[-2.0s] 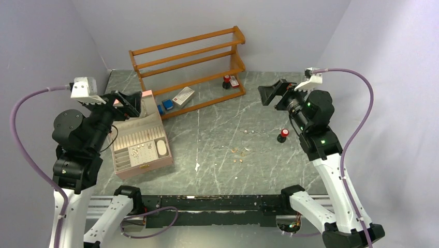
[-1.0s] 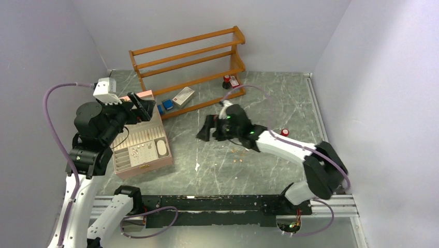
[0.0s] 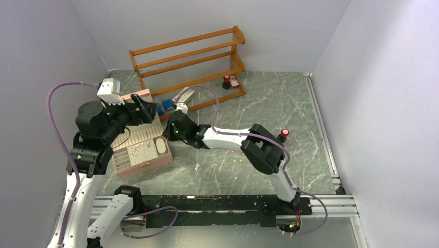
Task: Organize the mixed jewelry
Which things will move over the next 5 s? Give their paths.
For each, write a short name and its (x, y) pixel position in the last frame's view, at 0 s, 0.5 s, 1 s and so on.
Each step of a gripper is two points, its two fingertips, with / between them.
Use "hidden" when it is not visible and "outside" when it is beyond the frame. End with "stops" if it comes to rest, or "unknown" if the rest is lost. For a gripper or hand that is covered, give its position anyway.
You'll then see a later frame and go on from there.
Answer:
pink jewelry box: (139, 134) (158, 133) (174, 129) (176, 128) stops
robot's left gripper: (137, 104)/(157, 104) (143, 104)/(162, 105) (147, 105)/(164, 105) (149, 105)/(165, 106) (156, 108)/(172, 109) (156, 108)/(171, 109) (157, 109)/(171, 110) (157, 109)/(171, 110) (157, 109)/(172, 110) (156, 109)/(172, 110) (157, 111)/(172, 114)
robot's right gripper: (165, 134)/(165, 134) (183, 134)/(183, 134) (206, 129)/(210, 128) (219, 131)/(229, 130) (236, 155)/(244, 155) (233, 160)/(239, 159) (234, 161)/(236, 161) (234, 160)/(235, 160) (234, 159)/(235, 159) (234, 159)/(234, 159) (216, 154)/(216, 154)

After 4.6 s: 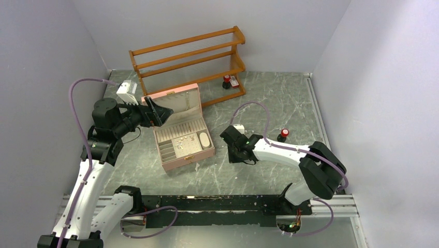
small gold earring: hidden hidden (207, 143) (210, 136) (211, 134) (212, 134) (212, 134) (212, 134) (212, 134) (209, 135) (204, 138)
robot's left gripper: (156, 109)/(172, 110) (162, 115)/(175, 118) (181, 128)/(192, 136) (197, 120)/(202, 133) (211, 131)/(212, 142) (213, 134)/(214, 140) (212, 132)/(213, 140) (212, 132)/(213, 139) (213, 135)/(213, 137) (209, 133)/(209, 134) (201, 137)/(201, 137)
robot's right gripper: (232, 160)/(232, 160) (210, 152)/(210, 152) (208, 141)/(208, 141) (212, 135)/(212, 135) (212, 133)/(212, 133) (213, 133)/(213, 133) (213, 132)/(213, 132) (214, 132)/(214, 132) (214, 132)/(214, 132) (214, 129)/(214, 135) (219, 132)/(222, 138)

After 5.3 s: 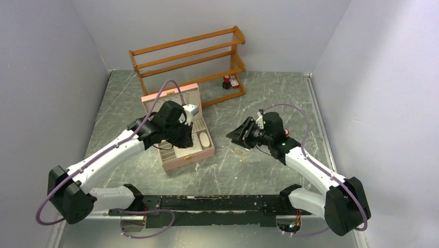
robot's left gripper: (192, 145)/(192, 145) (185, 147)/(186, 147) (182, 146)/(183, 146) (184, 143)/(185, 143) (184, 145)/(185, 145) (184, 146)/(185, 146) (183, 146)/(186, 146) (183, 140)/(188, 141) (167, 127)/(180, 130) (153, 131)/(171, 135) (161, 139)/(177, 145)
robot's right gripper: (227, 136)/(231, 140) (219, 158)/(225, 159) (216, 157)/(221, 158) (216, 157)/(221, 158) (215, 159)/(221, 160) (215, 160)/(221, 160) (215, 160)/(221, 160) (214, 152)/(220, 153) (224, 144)/(232, 145) (237, 153)/(245, 153) (239, 160)/(245, 159)

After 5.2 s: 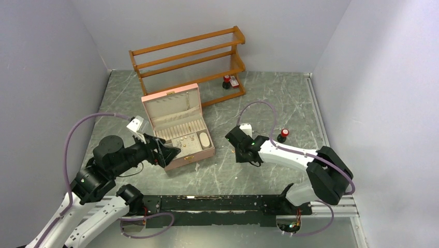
robot's left gripper: (166, 140)/(180, 148) (172, 142)/(185, 149) (172, 143)/(185, 150) (172, 143)/(186, 150) (177, 143)/(190, 149) (193, 145)/(199, 148) (200, 146)/(201, 148) (203, 149)/(203, 150) stops
robot's right gripper: (239, 158)/(243, 158) (239, 157)/(241, 156) (239, 157)/(241, 157) (240, 157)/(240, 157) (231, 151)/(231, 151) (207, 148)/(207, 148) (204, 144)/(204, 144) stops

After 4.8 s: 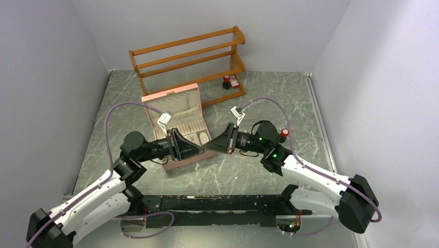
small gold earring: (203, 147) (203, 147) (198, 143) (193, 144) (189, 145) stops
robot's left gripper: (203, 150)/(204, 150) (203, 149)/(203, 149) (196, 141)/(197, 142) (188, 141)/(189, 142) (188, 145)/(189, 145) stops
robot's right gripper: (203, 146)/(203, 146) (204, 145)/(205, 145) (213, 138)/(217, 139) (221, 156)/(226, 157) (222, 164)/(226, 164) stops

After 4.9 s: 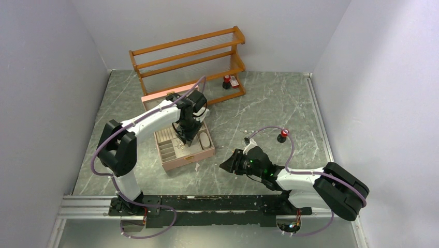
robot's left gripper: (186, 144)/(190, 146) (186, 141)/(192, 144) (174, 132)/(184, 134) (158, 144)/(169, 142) stops
robot's right gripper: (220, 165)/(225, 166) (221, 164)/(225, 164) (209, 146)/(216, 146) (185, 144)/(196, 143) (187, 143)/(193, 143) (187, 143)/(193, 143) (189, 143)/(192, 143) (189, 146)/(192, 145) (189, 140)/(193, 138) (184, 146)/(191, 143) (183, 149)/(189, 146)

